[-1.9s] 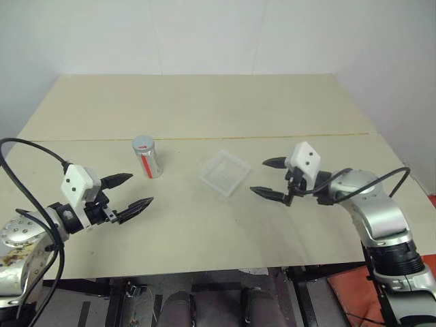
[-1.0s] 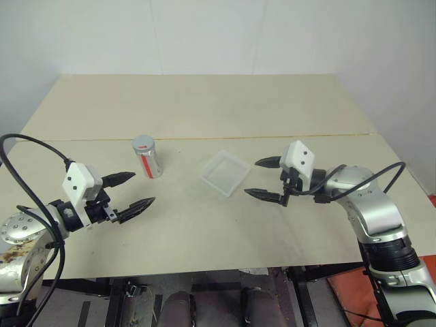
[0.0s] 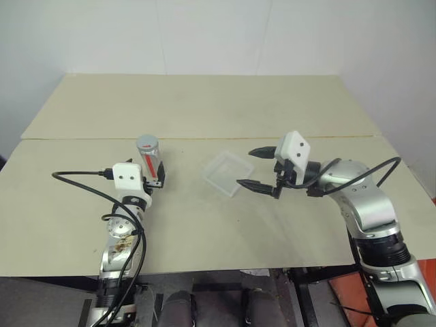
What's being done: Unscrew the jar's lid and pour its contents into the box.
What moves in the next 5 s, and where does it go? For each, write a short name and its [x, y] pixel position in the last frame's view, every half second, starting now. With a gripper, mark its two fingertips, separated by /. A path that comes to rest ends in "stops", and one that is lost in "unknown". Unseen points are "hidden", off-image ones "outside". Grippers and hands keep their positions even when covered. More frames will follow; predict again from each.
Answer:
silver jar with red stripe: [151, 159] [151, 159] [151, 159] [157, 154] [158, 145] [177, 158] [197, 171] [195, 178] [191, 188] [188, 193] [186, 182]
gray lid with red arrow: [147, 142] [147, 142] [147, 142] [154, 139] [154, 128] [175, 139] [196, 151] [193, 159] [190, 169] [187, 174] [183, 164]
left gripper: [131, 159]/[162, 161] [137, 155]/[167, 157] [140, 149]/[171, 149] [147, 146]/[166, 146] [150, 138]/[171, 141] [176, 148]/[190, 157] [202, 159]/[208, 173] [201, 165]/[206, 182] [199, 174]/[203, 194] [197, 179]/[201, 200] [193, 170]/[198, 188]
right gripper: [248, 153]/[236, 181] [244, 154]/[232, 183] [245, 153]/[233, 182] [243, 151]/[230, 180] [228, 141]/[214, 170] [209, 135]/[195, 164] [189, 129]/[176, 159] [182, 144]/[177, 171] [172, 159]/[177, 186] [165, 160]/[176, 194] [182, 145]/[176, 180]

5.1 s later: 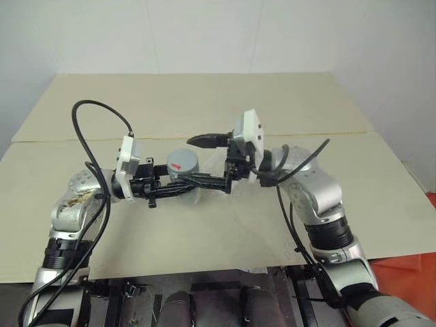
silver jar with red stripe: [186, 180] [190, 172] [183, 175] [170, 174] [173, 171] [179, 173] [180, 173] [180, 174] [179, 173] [179, 172] [188, 170]
gray lid with red arrow: [183, 161] [187, 154] [180, 157] [166, 155] [170, 152] [176, 154] [178, 155] [177, 155] [176, 155] [176, 154] [185, 152]
left gripper: [191, 168]/[197, 185] [195, 162]/[201, 178] [187, 164]/[193, 181] [176, 163]/[183, 178] [181, 160]/[187, 175] [185, 162]/[191, 178] [186, 162]/[192, 178] [186, 162]/[192, 178] [186, 162]/[191, 178] [186, 162]/[191, 178] [193, 160]/[198, 175]
right gripper: [186, 142]/[176, 176] [178, 134]/[162, 166] [182, 136]/[166, 168] [200, 127]/[183, 157] [207, 134]/[191, 164] [194, 133]/[178, 164] [187, 133]/[172, 163] [183, 132]/[167, 163] [201, 130]/[184, 158] [217, 127]/[200, 153] [185, 136]/[171, 166]

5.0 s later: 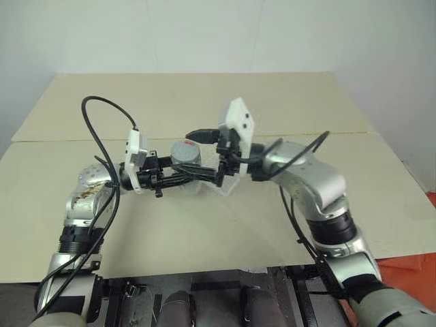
silver jar with red stripe: [188, 170] [187, 172] [183, 173] [178, 175] [178, 173] [182, 173] [183, 173] [182, 173] stops
gray lid with red arrow: [185, 152] [185, 154] [180, 155] [175, 157] [175, 156] [180, 155] [180, 155] [179, 156] [179, 156] [179, 155] [196, 147]
left gripper: [193, 160]/[198, 175] [193, 162]/[198, 177] [189, 163]/[195, 179] stops
right gripper: [185, 136]/[171, 166] [183, 135]/[167, 163] [195, 137]/[180, 164] [208, 140]/[194, 165] [203, 142]/[190, 170] [185, 138]/[171, 168] [181, 137]/[167, 167] [184, 137]/[169, 167] [184, 138]/[169, 167] [180, 140]/[168, 166] [196, 136]/[186, 156]

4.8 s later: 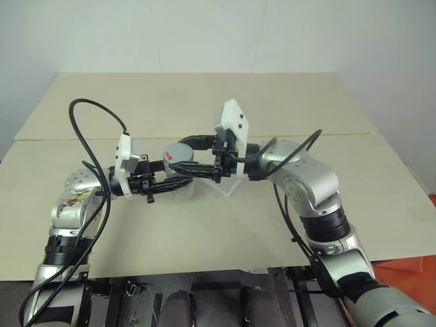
silver jar with red stripe: [181, 173] [176, 172] [182, 160] [198, 139] [223, 134] [230, 130] [209, 120] [185, 136] [178, 151] [175, 157] [174, 157]
gray lid with red arrow: [178, 155] [224, 136] [259, 153] [272, 170] [275, 168] stops
left gripper: [187, 163]/[193, 178] [182, 162]/[189, 178] [188, 152]/[195, 165] [203, 128]/[208, 146] [230, 129]/[234, 139] [238, 132]/[244, 131] [217, 125]/[223, 116] [177, 128]/[193, 138] [171, 144]/[188, 148] [165, 156]/[187, 162] [158, 169]/[182, 181]
right gripper: [177, 142]/[168, 166] [224, 127]/[213, 143] [257, 144]/[247, 156] [267, 150]/[256, 168] [262, 146]/[252, 169] [258, 147]/[248, 170] [255, 149]/[247, 171] [255, 151]/[246, 174] stops

